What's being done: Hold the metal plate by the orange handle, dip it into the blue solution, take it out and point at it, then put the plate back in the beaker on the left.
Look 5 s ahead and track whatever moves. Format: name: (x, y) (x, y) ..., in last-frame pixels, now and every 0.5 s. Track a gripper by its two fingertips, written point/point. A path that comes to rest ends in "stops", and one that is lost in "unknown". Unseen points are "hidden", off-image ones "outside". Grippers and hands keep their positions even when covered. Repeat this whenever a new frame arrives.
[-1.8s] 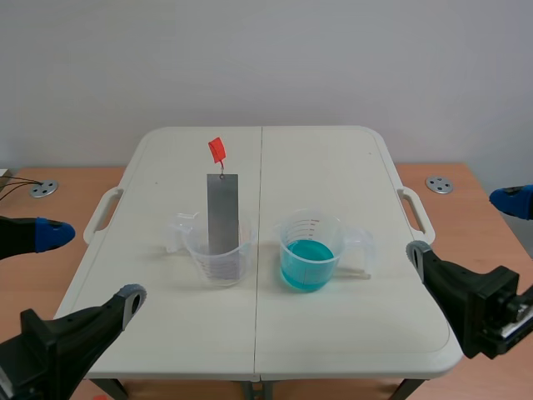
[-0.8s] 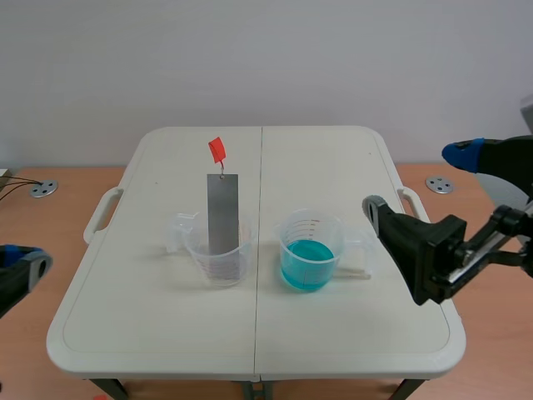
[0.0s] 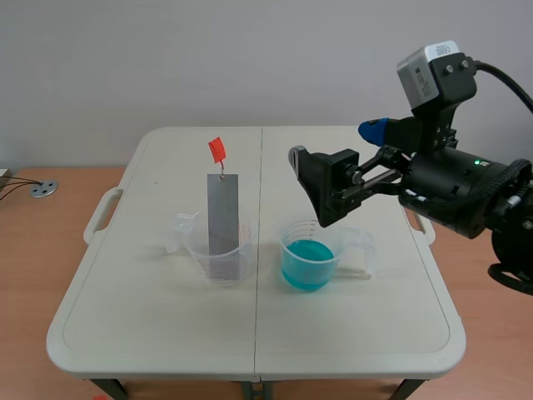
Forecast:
metal plate with orange handle: (223, 218) (223, 218) (223, 218) (223, 218) (223, 218) (223, 218) (222, 218) (218, 215) (213, 205) (206, 191) (204, 183)
robot's right gripper: (303, 153)/(367, 133) (254, 148)/(312, 135) (216, 145)/(272, 136) (188, 148)/(244, 143) (178, 147)/(232, 143) (186, 154)/(227, 150) (195, 153)/(220, 151) (206, 150)/(210, 150) (197, 150)/(198, 150) (196, 134)/(198, 133) (188, 136)/(189, 136)

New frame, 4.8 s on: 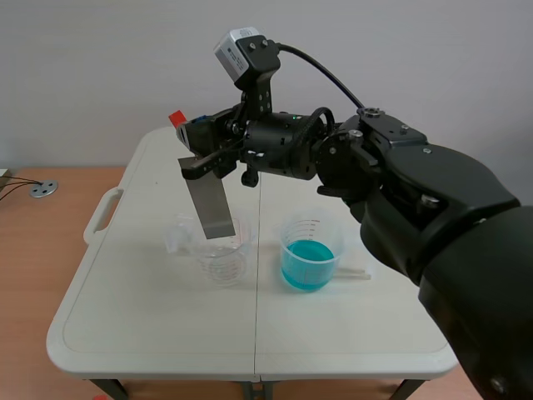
metal plate with orange handle: (204, 185) (203, 180) (237, 162) (271, 144) (306, 129) (339, 123) (337, 126) stops
robot's left gripper: outside outside outside outside outside (119, 206)/(119, 206) (233, 225)/(233, 225) (275, 212)/(275, 212) (281, 201)/(281, 201) (281, 199)/(281, 199) (128, 196)/(128, 196)
robot's right gripper: (187, 129)/(188, 128) (187, 124)/(188, 123) (197, 62)/(199, 61) (240, 22)/(242, 21) (311, 53)/(313, 52) (346, 41)/(348, 40) (343, 43)/(345, 42) (343, 43)/(345, 42) (343, 43)/(345, 42) (343, 43)/(345, 42) (344, 34)/(345, 33)

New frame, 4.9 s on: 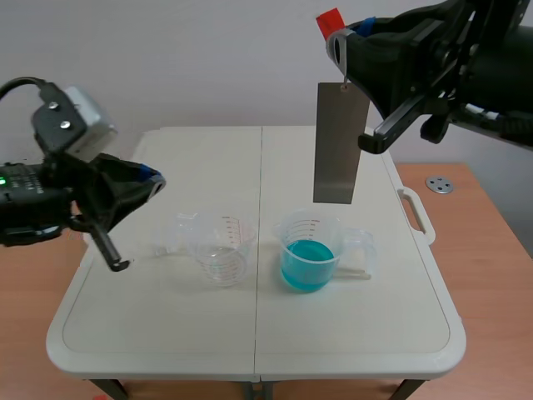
metal plate with orange handle: (338, 124) (332, 148) (327, 180) (317, 216) (312, 230) (312, 230) (312, 230) (312, 230) (314, 227) (315, 207) (314, 174)
robot's left gripper: (160, 182)/(160, 182) (17, 306)/(17, 306) outside outside outside outside outside outside outside outside outside
robot's right gripper: (343, 40)/(345, 39) (331, 82)/(332, 81) (326, 122)/(327, 122) (311, 172)/(312, 172) (314, 182)/(315, 182) (314, 182)/(315, 182) (314, 182)/(315, 182) (314, 182)/(315, 182) (314, 182)/(315, 181) (318, 155)/(320, 155) (322, 110)/(323, 109)

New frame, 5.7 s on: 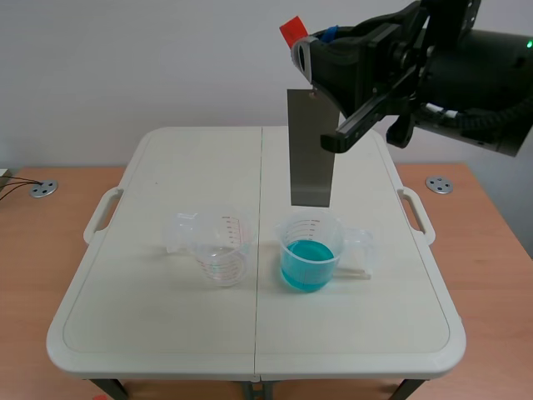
metal plate with orange handle: (311, 129) (312, 126) (312, 127) (311, 128) (311, 128) (311, 128) (312, 129) (312, 130) (306, 125) (277, 102) (231, 104)
robot's left gripper: outside outside (128, 211)/(128, 211) (226, 218)/(226, 218) (259, 220)/(259, 220) (263, 211)/(263, 211) (255, 212)/(255, 212) (103, 201)/(103, 201) outside outside outside
robot's right gripper: (308, 50)/(310, 49) (310, 44)/(312, 43) (310, 45)/(312, 44) (310, 45)/(312, 44) (310, 46)/(312, 45) (310, 46)/(312, 45) (310, 47)/(312, 46) (310, 50)/(312, 49) (311, 37)/(313, 36) (267, 7)/(269, 6) (215, 14)/(216, 14)

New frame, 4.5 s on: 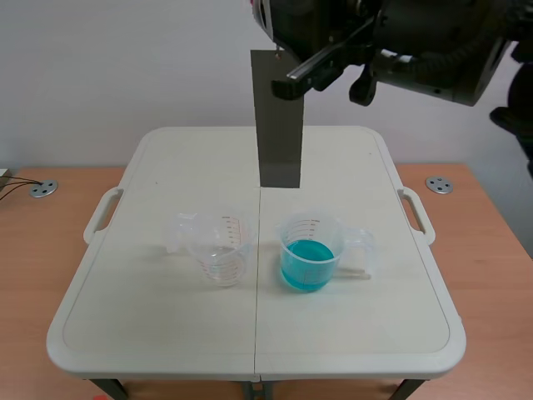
metal plate with orange handle: (277, 102) (231, 104) (202, 118) (190, 133) (192, 143) (194, 166) (195, 190) (200, 211) (206, 227) (208, 232) (222, 223)
robot's right gripper: (267, 7)/(269, 6) (215, 14)/(216, 14) (169, 38)/(171, 37) (164, 64)/(166, 64) (164, 68)/(166, 67) (170, 101)/(171, 100) (170, 129)/(172, 129) (179, 163)/(180, 162) (184, 176)/(186, 176) (187, 184)/(189, 183) (209, 175)/(223, 170)

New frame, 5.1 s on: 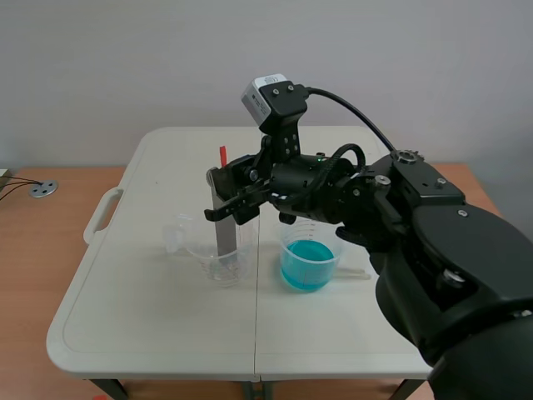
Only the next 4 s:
metal plate with orange handle: (225, 220) (239, 217) (243, 217) stops
robot's left gripper: outside outside outside outside outside outside outside/(68, 247) outside/(70, 254) outside/(72, 262)
robot's right gripper: (213, 175)/(231, 168) (215, 173)/(256, 160) (236, 140)/(298, 123) (250, 99)/(324, 67) (322, 138)/(403, 102) (358, 225)/(441, 192) (374, 281)/(460, 248) (379, 295)/(467, 262) (379, 296)/(467, 263)

